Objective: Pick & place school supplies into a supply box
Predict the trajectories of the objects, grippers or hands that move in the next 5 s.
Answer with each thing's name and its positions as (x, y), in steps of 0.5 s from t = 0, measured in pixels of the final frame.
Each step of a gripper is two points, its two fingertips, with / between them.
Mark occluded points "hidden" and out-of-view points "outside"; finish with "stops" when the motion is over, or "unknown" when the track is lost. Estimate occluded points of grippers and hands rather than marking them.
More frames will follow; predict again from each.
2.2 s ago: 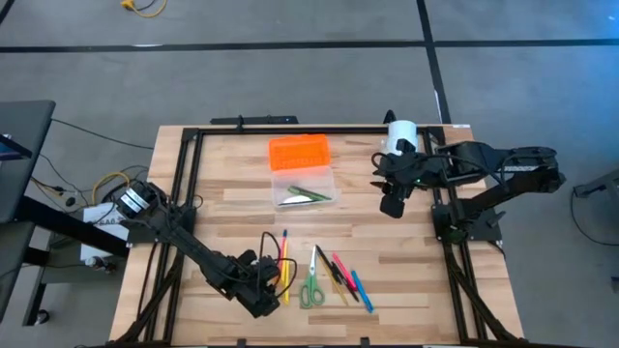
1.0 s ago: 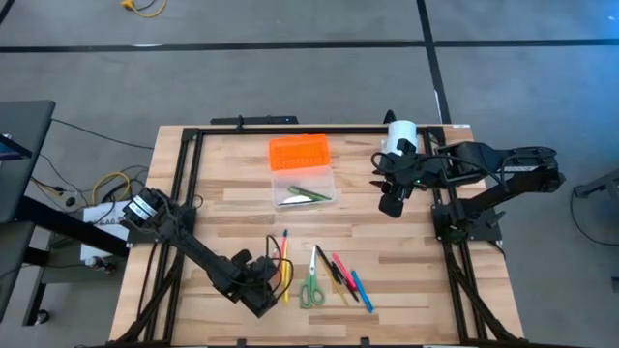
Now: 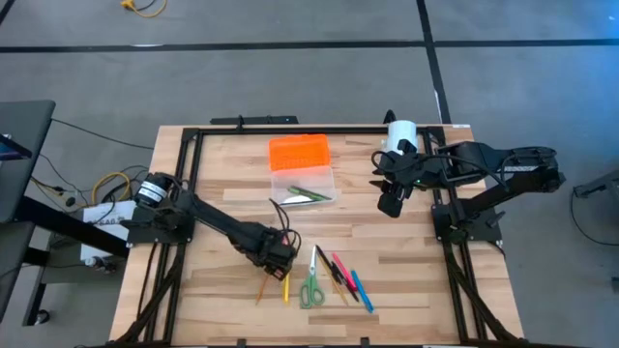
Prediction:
orange pencil: (267, 277) (267, 277) (267, 277) (266, 278) (264, 278) (263, 276) (262, 276) (262, 276) (263, 275) (266, 270) (270, 265)
robot's left gripper: (263, 254)/(270, 260) (266, 253)/(273, 259) (264, 259)/(271, 263) (264, 262)/(269, 265) (267, 262)/(269, 262) (268, 260)/(269, 261) (268, 259)/(270, 260) (268, 259)/(270, 260) (269, 257)/(271, 258) (275, 256)/(276, 257) (282, 236)/(283, 237)

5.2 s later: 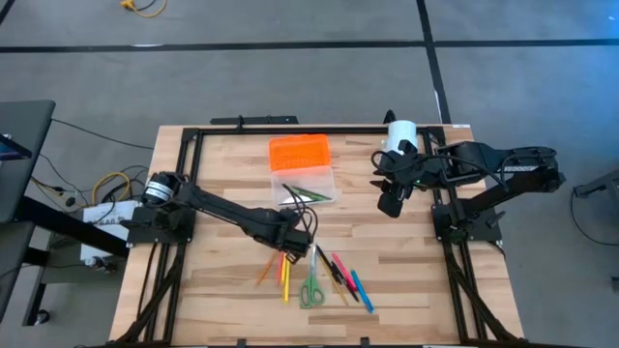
orange pencil: (271, 263) (271, 263) (271, 263) (271, 263) (271, 263) (271, 261) (271, 259) (272, 258) (273, 257) hidden (298, 184)
robot's left gripper: (281, 238)/(281, 238) (277, 244)/(284, 251) (274, 245)/(282, 252) (273, 247)/(278, 253) (271, 253)/(276, 257) (273, 254)/(273, 255) (276, 253)/(276, 253) (279, 252)/(279, 253) (282, 251)/(282, 251) (298, 208)/(299, 209) (309, 173)/(309, 173)

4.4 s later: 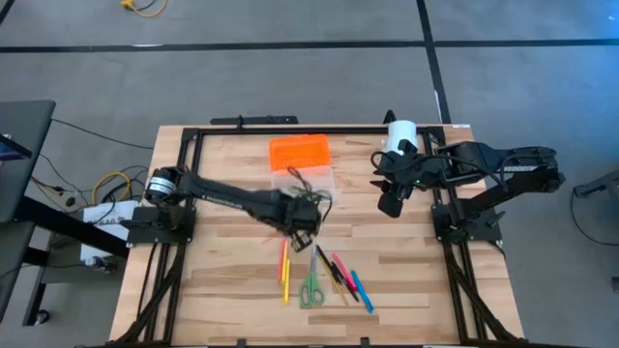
robot's left gripper: (294, 220)/(294, 220) (310, 176)/(310, 176) (311, 174)/(312, 175) (308, 175)/(309, 177) (309, 182)/(310, 185) (302, 210)/(302, 214) (285, 203)/(285, 207) stops
robot's right gripper: (371, 182)/(374, 174) (372, 190)/(374, 182) (372, 192)/(375, 184) (372, 192)/(375, 184) (374, 193)/(377, 185) (359, 235)/(363, 229) (352, 285)/(355, 279) (353, 295)/(358, 290) (359, 293)/(366, 288) (359, 289)/(366, 284) (360, 301)/(366, 296)

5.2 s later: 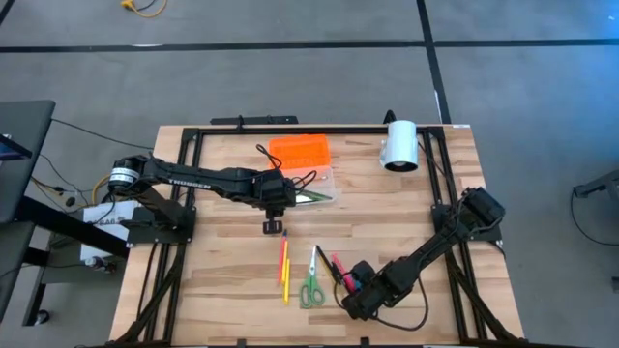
blue marker: (362, 291) (365, 291) (369, 291) (370, 291) hidden hidden hidden (336, 190) (323, 180) (315, 182) (310, 185)
robot's left gripper: (285, 205)/(285, 208) (287, 204)/(287, 208) (287, 204)/(287, 208) (288, 204)/(288, 208) (288, 204)/(288, 208) (288, 204)/(288, 208) (282, 204)/(283, 208) (275, 201)/(276, 204) (254, 199)/(256, 202) stops
robot's right gripper: (362, 302)/(368, 298) (368, 295)/(371, 293) (371, 293)/(374, 292) (375, 290)/(378, 289) (378, 287)/(380, 286) (378, 269)/(379, 268) (361, 233)/(362, 232) (340, 200)/(341, 198) (322, 181)/(323, 179) (314, 186)/(315, 185) (310, 188)/(311, 185)

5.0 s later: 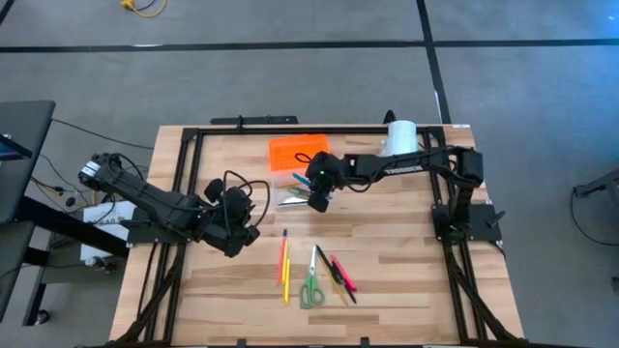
robot's left gripper: (252, 201)/(255, 205) (252, 202)/(255, 205) (265, 220)/(267, 223) (271, 232)/(274, 233) (288, 240)/(291, 242) (284, 241)/(287, 242) (280, 235)/(288, 238) (280, 235)/(286, 238) stops
robot's right gripper: (310, 188)/(311, 185) (311, 190)/(314, 183) (317, 201)/(318, 193) (349, 206)/(349, 198) (365, 217)/(365, 209) (370, 221)/(370, 213) (369, 219)/(369, 211) stops

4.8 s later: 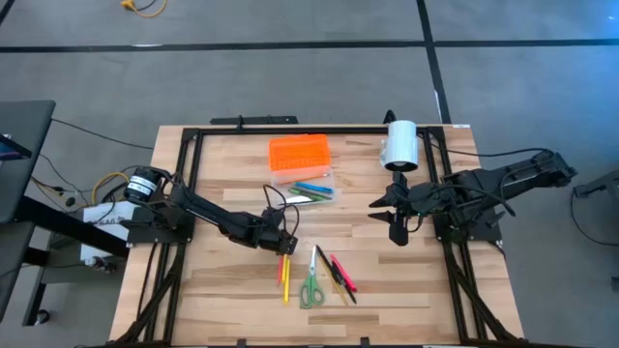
pink mechanical pencil: (282, 256) (263, 243) (260, 244) (263, 249) (263, 252) (262, 252) (263, 252) (272, 250) (285, 230) (290, 212) (295, 194)
robot's left gripper: (276, 232)/(283, 235) (271, 234)/(277, 238) (274, 241)/(276, 244) (280, 246)/(281, 249) (276, 244)/(276, 246) (277, 243)/(278, 244) (279, 244)/(279, 244) (290, 241)/(290, 242) (300, 223)/(300, 223) (311, 176)/(311, 176) (313, 172)/(313, 173)

